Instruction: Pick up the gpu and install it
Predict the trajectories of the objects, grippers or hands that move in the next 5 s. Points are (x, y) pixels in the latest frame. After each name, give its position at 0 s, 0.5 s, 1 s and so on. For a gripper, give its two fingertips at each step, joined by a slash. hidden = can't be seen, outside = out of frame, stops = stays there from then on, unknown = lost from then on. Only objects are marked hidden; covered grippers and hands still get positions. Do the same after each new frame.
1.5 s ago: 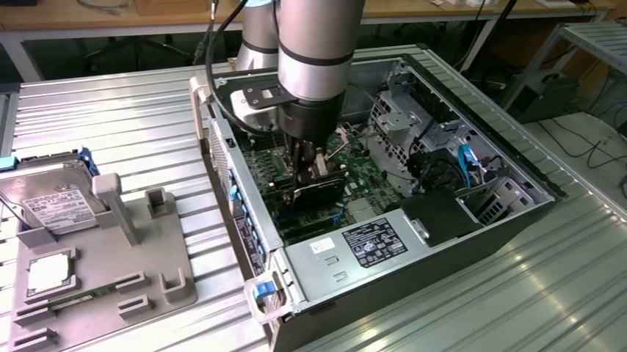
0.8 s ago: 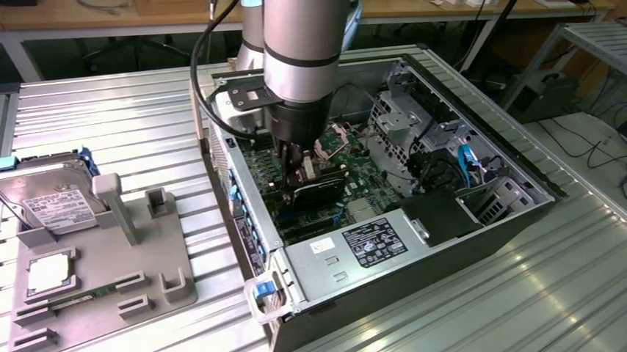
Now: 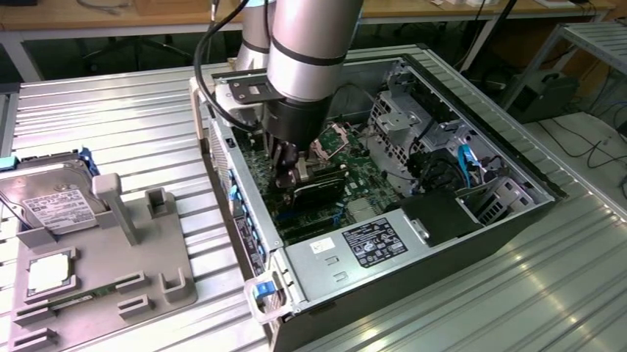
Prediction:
gripper: (277, 190)/(277, 191) (274, 190)/(274, 191) (270, 189)/(270, 190) (268, 188)/(268, 189) (268, 187)/(268, 187) (266, 185)/(267, 185) (261, 181)/(261, 181) (257, 177)/(258, 177) stops

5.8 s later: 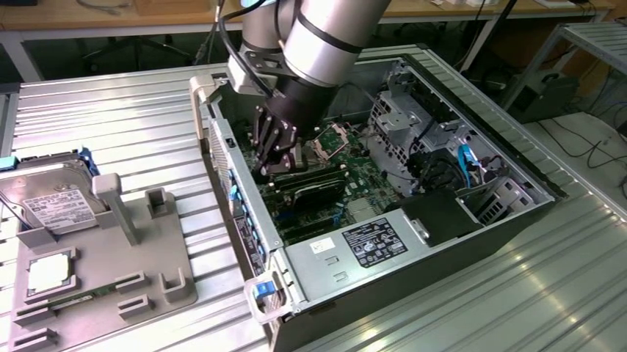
gripper: (257, 181)/(257, 182) (258, 181)/(258, 181) (260, 184)/(260, 184) (260, 184)/(260, 185) (258, 185)/(258, 185) (256, 185)/(256, 186) (256, 185)/(256, 186) (255, 184)/(255, 184) (260, 185)/(260, 186) (263, 188)/(263, 189) (271, 189)/(271, 189)

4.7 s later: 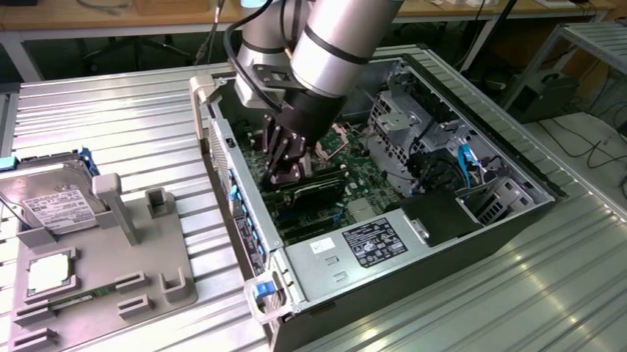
gripper: (267, 188)/(267, 189) (272, 189)/(272, 189) (276, 189)/(276, 190) (276, 189)/(276, 190) (279, 190)/(279, 190) (279, 190)/(279, 190) (277, 192)/(277, 192) (277, 194)/(277, 194) (276, 196)/(276, 196) (276, 195)/(276, 195) (275, 191)/(275, 191)

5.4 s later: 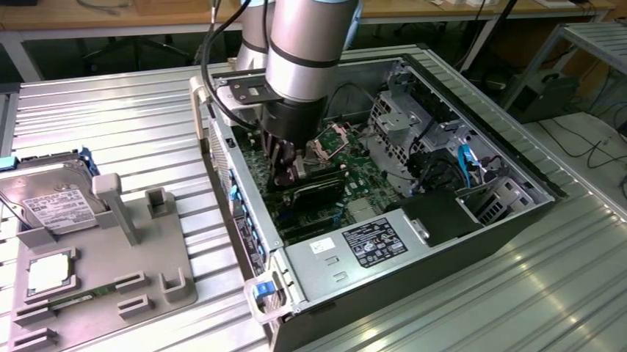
gripper: (275, 189)/(275, 189) (275, 186)/(275, 187) (275, 181)/(275, 181) (276, 181)/(276, 181) (275, 184)/(275, 185) (269, 188)/(269, 188) (264, 190)/(264, 190) (259, 192)/(259, 192) stops

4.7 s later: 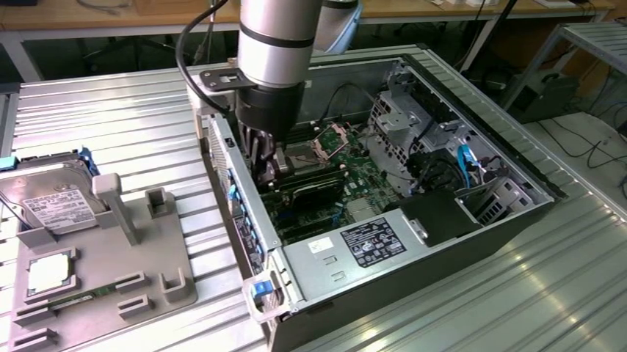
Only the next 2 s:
gripper: (256, 190)/(256, 190) (260, 190)/(260, 191) (263, 190)/(263, 190) (266, 189)/(266, 189) (270, 188)/(270, 188)

